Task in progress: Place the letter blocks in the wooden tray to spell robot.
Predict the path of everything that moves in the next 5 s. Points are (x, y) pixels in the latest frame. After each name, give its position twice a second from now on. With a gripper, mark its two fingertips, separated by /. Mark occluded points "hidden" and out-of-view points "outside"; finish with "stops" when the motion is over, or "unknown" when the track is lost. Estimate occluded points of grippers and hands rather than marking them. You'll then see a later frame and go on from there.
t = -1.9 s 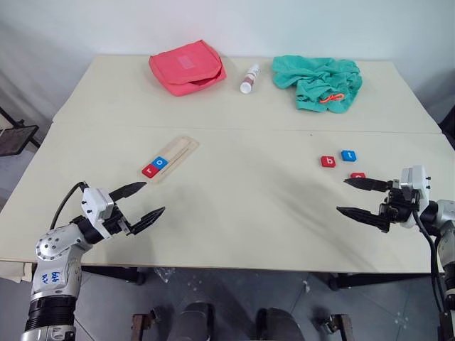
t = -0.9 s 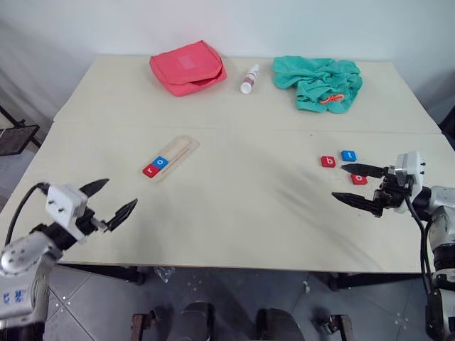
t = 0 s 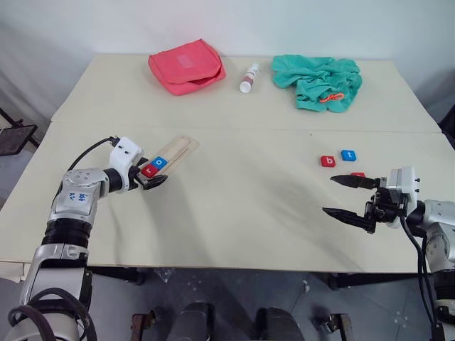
wooden tray: (169, 158) (171, 158) (185, 164) (214, 176) (244, 188) (265, 202) (273, 211) stops
red letter r block: (150, 170) (153, 170) (166, 174) (191, 181) (217, 188) (238, 199) (246, 205) stops
blue letter o block: (159, 163) (161, 163) (175, 168) (204, 177) (233, 186) (255, 199) (263, 207) stops
left gripper: (148, 160)/(168, 176) (153, 159)/(171, 177) (167, 163)/(181, 181) (195, 170)/(204, 192) (222, 178)/(226, 203) (243, 185)/(245, 212) (248, 183)/(250, 212) (233, 171)/(237, 205) (219, 174)/(222, 210) (210, 184)/(211, 219) (210, 186)/(210, 221)
right gripper: (330, 178)/(322, 209) (331, 176)/(323, 207) (332, 177)/(324, 207) (334, 180)/(326, 211) (336, 183)/(328, 215) (348, 188)/(338, 218) (355, 188)/(343, 217) (380, 184)/(354, 197) (384, 185)/(354, 194) (382, 187)/(352, 196) (375, 181)/(346, 190)

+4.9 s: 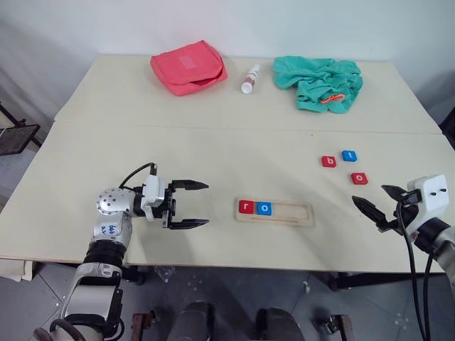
red letter b block: (328, 161) (327, 161) (324, 160) (320, 159) (321, 153) (331, 191) (331, 210) (329, 214) (329, 215) (329, 215) (325, 213)
left gripper: (209, 186)/(209, 221) (214, 186)/(214, 222) (216, 188)/(217, 224) (216, 190)/(216, 227) (206, 194)/(206, 230) (199, 187)/(201, 223) (197, 186)/(200, 221) (200, 190)/(202, 227) (202, 196)/(203, 234) (202, 200)/(204, 238) (203, 200)/(205, 239)
right gripper: (381, 186)/(352, 196) (349, 159)/(322, 166) (332, 152)/(309, 158) (324, 153)/(307, 159) (325, 150)/(311, 152) (336, 188)/(322, 189) (343, 205)/(320, 203) (345, 195)/(323, 210) (340, 192)/(331, 220) (338, 190)/(335, 220) (329, 191)/(329, 220)

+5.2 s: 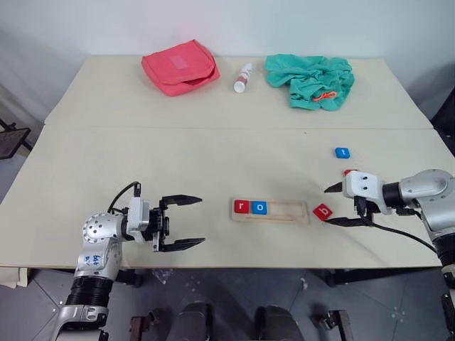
red letter b block: (323, 212) (323, 212) (323, 212) (320, 212) (294, 203) (278, 207) (279, 208) (281, 209) (279, 209) (280, 210) (274, 209)
right gripper: (323, 191)/(324, 221) (316, 194)/(321, 224) (320, 197)/(325, 222) (322, 204)/(324, 221) (299, 196)/(297, 211) (282, 199)/(282, 215) (282, 201)/(282, 216) (282, 195)/(281, 223) (289, 200)/(287, 228) (291, 210)/(291, 212) (280, 208)/(280, 211)

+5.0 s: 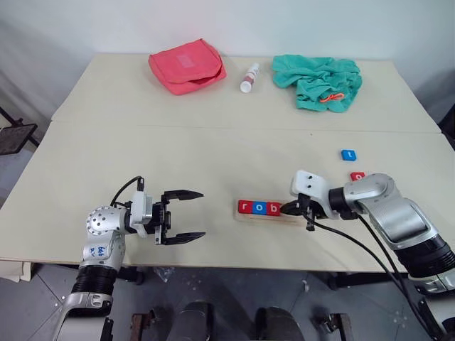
red letter o block: (358, 178) (360, 178) (360, 178) (359, 178) (359, 177) (358, 177) (357, 177) (355, 181) (343, 211) (338, 219) (337, 219)
right gripper: (280, 208)/(280, 211) (290, 206)/(290, 209) (338, 200)/(323, 205) (386, 193)/(356, 200) (388, 187)/(358, 195) (376, 179)/(349, 186) (365, 170)/(340, 178) (360, 177)/(346, 180) (350, 207)/(333, 210) (355, 213)/(325, 212) (349, 204)/(334, 228)

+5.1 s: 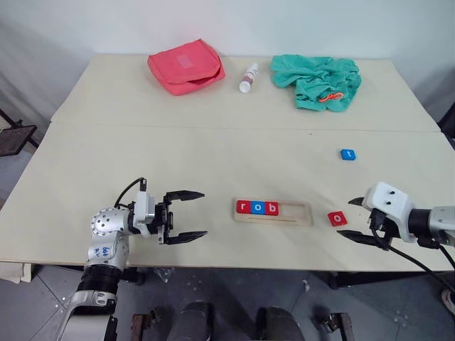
red letter o block: (337, 219) (339, 220) (324, 215) (306, 210) (288, 205) (286, 208) stops
left gripper: (205, 195)/(208, 232) (201, 205)/(203, 243) (201, 203)/(202, 241) (202, 201)/(203, 239) (203, 198)/(204, 237) (205, 197)/(206, 234) stops
right gripper: (348, 202)/(336, 232) (331, 205)/(333, 234) (319, 205)/(320, 225) (302, 201)/(302, 219) (286, 197)/(284, 212) (282, 197)/(281, 210) (278, 198)/(278, 203) (277, 200)/(277, 203) (281, 200)/(280, 202) (301, 205)/(301, 208) (310, 200)/(307, 205)

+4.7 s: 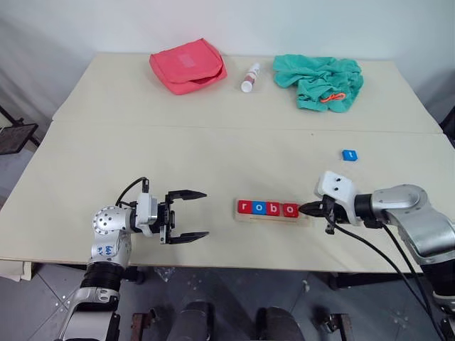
red letter b block: (273, 209) (273, 208) (271, 208) (269, 208) stops
red letter o block: (291, 210) (288, 209) (285, 209) (283, 208) stops
blue letter t block: (350, 155) (350, 155) (349, 155) (347, 154) (342, 152) (333, 151) (323, 160) (326, 183) (326, 200) (326, 209) (326, 209)
left gripper: (207, 195)/(209, 232) (205, 194)/(207, 231) (203, 194)/(205, 230) (200, 196)/(202, 232) (199, 201)/(201, 239) (198, 204)/(201, 242) (197, 203)/(200, 241) (193, 202)/(195, 239) (192, 197)/(195, 234) (193, 194)/(196, 230) (195, 194)/(198, 231)
right gripper: (299, 207)/(298, 210) (317, 195)/(314, 201) (348, 183)/(333, 192) (373, 164)/(344, 174) (355, 146)/(331, 154) (340, 147)/(323, 152) (330, 159)/(316, 162) (334, 184)/(318, 187) (338, 197)/(315, 201) (340, 203)/(315, 215) (335, 198)/(321, 223)

